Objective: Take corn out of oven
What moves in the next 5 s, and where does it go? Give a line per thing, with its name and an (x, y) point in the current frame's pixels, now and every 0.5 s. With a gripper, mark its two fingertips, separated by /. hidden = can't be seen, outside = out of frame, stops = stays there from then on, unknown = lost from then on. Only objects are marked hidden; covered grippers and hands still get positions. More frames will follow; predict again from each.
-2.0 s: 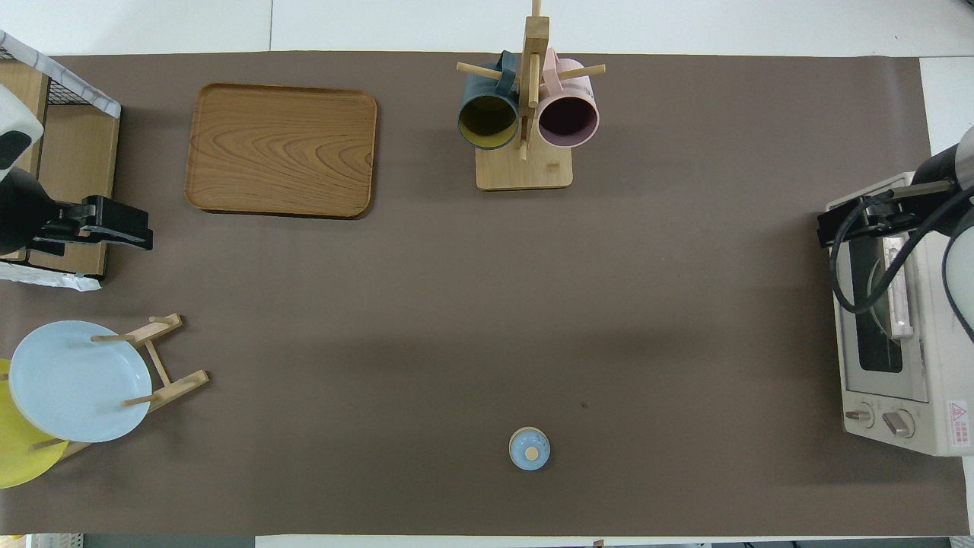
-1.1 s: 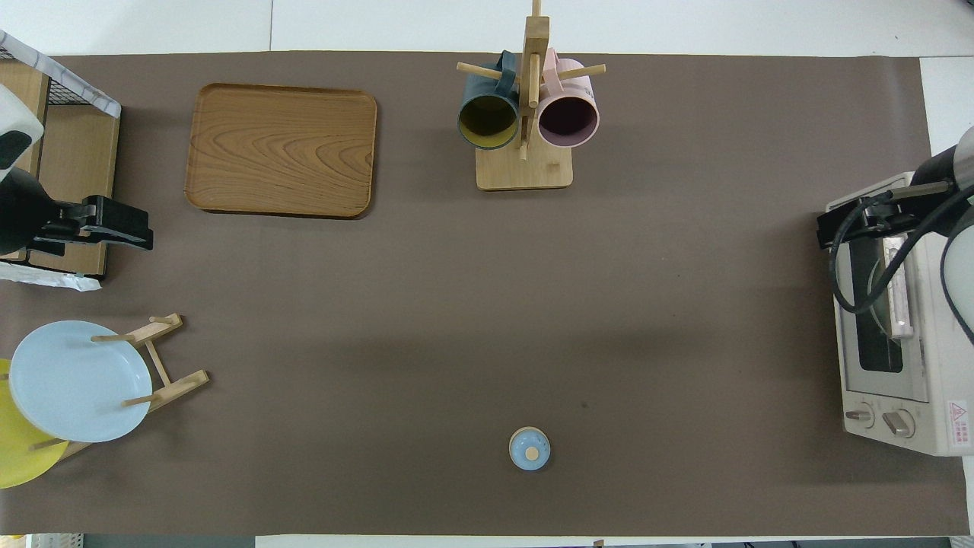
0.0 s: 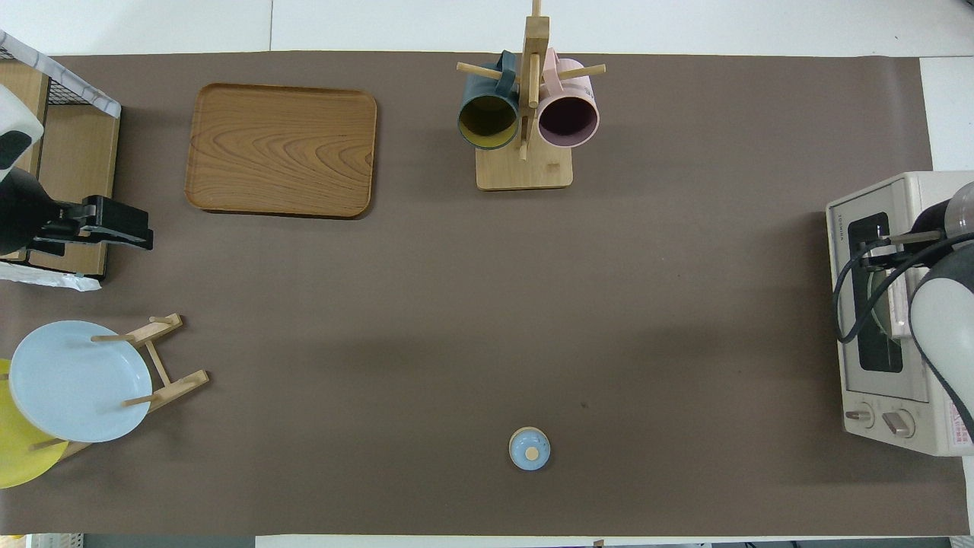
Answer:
toaster oven door: (878, 291) (878, 291) (878, 291) (859, 292) (839, 293) (819, 294) (802, 296) (793, 298) stops
robot's right gripper: (886, 266)/(886, 266) (905, 282)/(904, 282) (904, 287)/(904, 287) (900, 287)/(899, 288) (851, 289)/(851, 289) (786, 289)/(786, 289) (745, 289)/(744, 289) (736, 291)/(735, 291) (725, 294)/(724, 294) (682, 298)/(682, 298) (798, 289)/(763, 288)

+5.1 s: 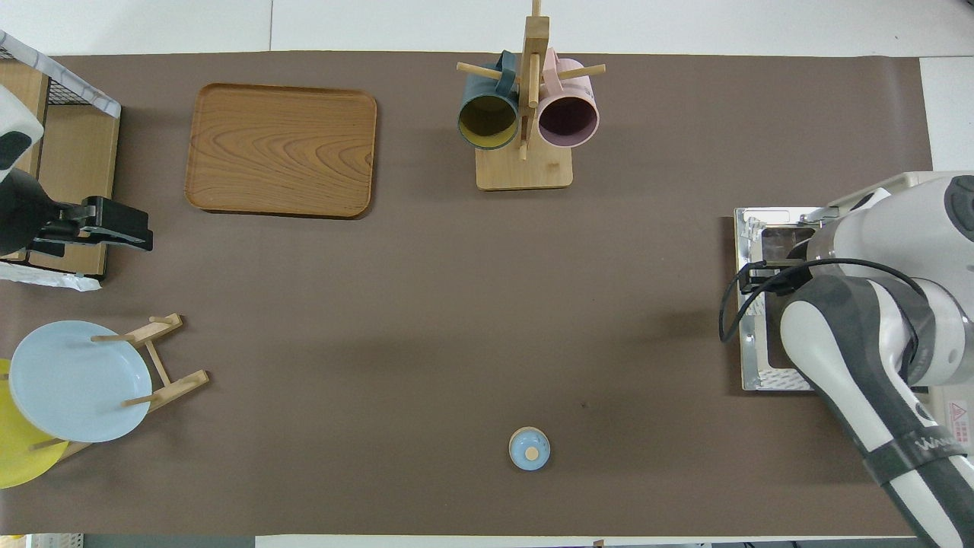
light green plate: hidden (869, 294) (869, 294) (869, 294) (857, 302) (735, 307) (626, 300) (537, 295) hidden (505, 304) (505, 304)
yellow corn cob: hidden (874, 295) (874, 295) (874, 296) (872, 303) hidden (641, 307) (549, 300) hidden (504, 307) (504, 307)
robot's left gripper: (142, 238)/(58, 245) (142, 239)/(58, 245) (131, 234)/(46, 243) (117, 229)/(33, 239) (123, 225)/(39, 233) (126, 225)/(42, 233) (142, 233)/(60, 238) (148, 240)/(68, 242) (176, 250)/(97, 246) (204, 253)/(128, 245) (347, 265)/(284, 247)
robot's right gripper: (811, 291)/(774, 290) (850, 297)/(814, 295) (833, 307)/(802, 306) (828, 309)/(814, 309) (800, 306)/(797, 306) (684, 310)/(682, 311) (566, 310)/(565, 310) (482, 300)/(480, 300) (466, 303)/(446, 300) (534, 299)/(518, 296) (694, 343)/(693, 343)

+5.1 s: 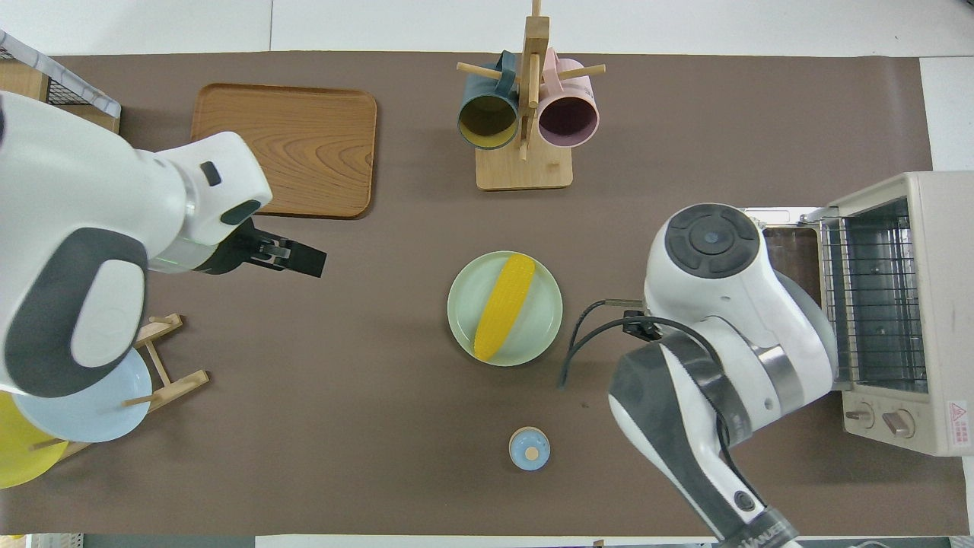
toaster oven door: (788, 298) (788, 298) (788, 298) (788, 298) (790, 298) (815, 295) (878, 291) (878, 291) (878, 291) hidden (878, 291)
yellow corn cob: (504, 307) (504, 307) (504, 307) (504, 307) (504, 307) (499, 303) (443, 262) (321, 195) (299, 153) (295, 143) (296, 141)
robot's left gripper: (368, 266)/(307, 247) (483, 290)/(431, 267) (528, 302)/(479, 279) (532, 303)/(483, 283) (528, 306)/(485, 288) (519, 298)/(490, 287) (462, 249)/(429, 243) (333, 181)/(300, 184) (310, 142)/(281, 146) (309, 132)/(279, 136) (273, 114)/(218, 119)
robot's right gripper: (709, 341)/(708, 341) (746, 330)/(746, 330) (732, 334)/(732, 334) (737, 338)/(736, 338) (739, 338)/(739, 338) (803, 319)/(803, 319) (911, 311)/(911, 312) (915, 296)/(914, 296) (858, 255)/(857, 255) (774, 263)/(764, 264) (815, 265)/(758, 269)

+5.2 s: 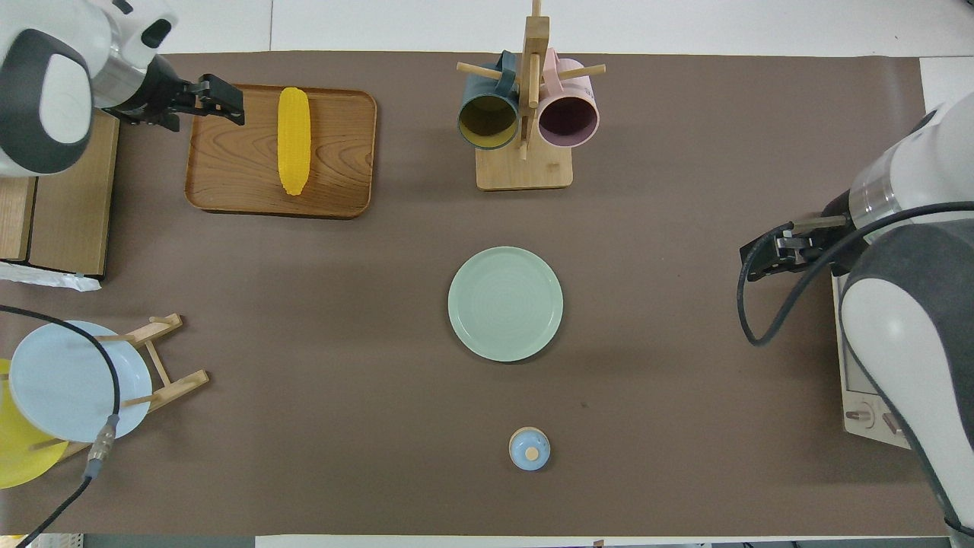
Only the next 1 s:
robot's left gripper: (228, 116)/(166, 123) (114, 195)/(29, 203) (113, 289)/(27, 298)
robot's right gripper: (833, 266)/(754, 271) (851, 268)/(769, 273) (900, 260)/(818, 263)

